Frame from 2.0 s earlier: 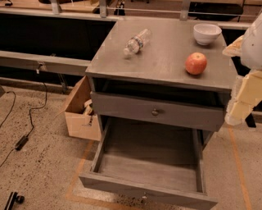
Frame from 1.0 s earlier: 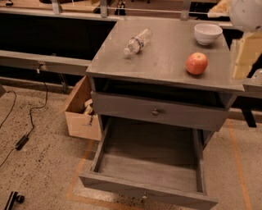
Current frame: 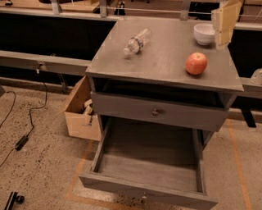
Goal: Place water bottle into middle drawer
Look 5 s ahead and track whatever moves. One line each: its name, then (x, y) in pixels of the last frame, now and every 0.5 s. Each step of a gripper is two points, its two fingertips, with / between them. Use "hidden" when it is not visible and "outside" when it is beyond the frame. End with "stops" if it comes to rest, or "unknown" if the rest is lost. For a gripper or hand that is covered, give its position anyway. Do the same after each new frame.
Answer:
robot gripper with yellow fingers: (187, 0)/(221, 48) (180, 1)/(218, 53) (163, 5)/(206, 54) (156, 11)/(198, 53) (149, 14)/(192, 51) (142, 16)/(186, 46) (137, 16)/(180, 42) (133, 21)/(172, 41) (129, 27)/(165, 43) (126, 31)/(159, 45) (124, 35)/(156, 46)

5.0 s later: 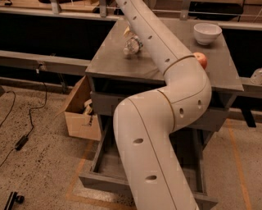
clear plastic water bottle: (138, 42) (139, 42) (142, 42) (146, 40) (155, 34) (172, 27) (192, 29) (198, 59) (199, 64) (185, 97) (172, 129)
robot gripper with yellow fingers: (124, 35)/(156, 46) (129, 41)/(150, 44) (133, 44)/(150, 45) (137, 42)/(154, 45) (146, 34)/(163, 42) (163, 26)/(181, 37) (181, 28)/(203, 43) (186, 56)/(209, 71) (186, 63)/(210, 77) (173, 92)/(195, 111) (161, 122)/(181, 145)

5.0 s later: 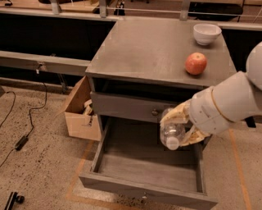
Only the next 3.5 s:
clear plastic water bottle: (172, 129) (165, 144) (159, 159) (154, 168) (153, 165) (152, 163) (152, 162) (149, 163)
robot gripper with yellow fingers: (161, 122)/(181, 145) (156, 136)/(172, 158) (152, 150)/(163, 171) (149, 158)/(155, 178) (150, 156)/(151, 174) (151, 154)/(147, 171) (151, 151)/(147, 169) (159, 144)/(149, 178)

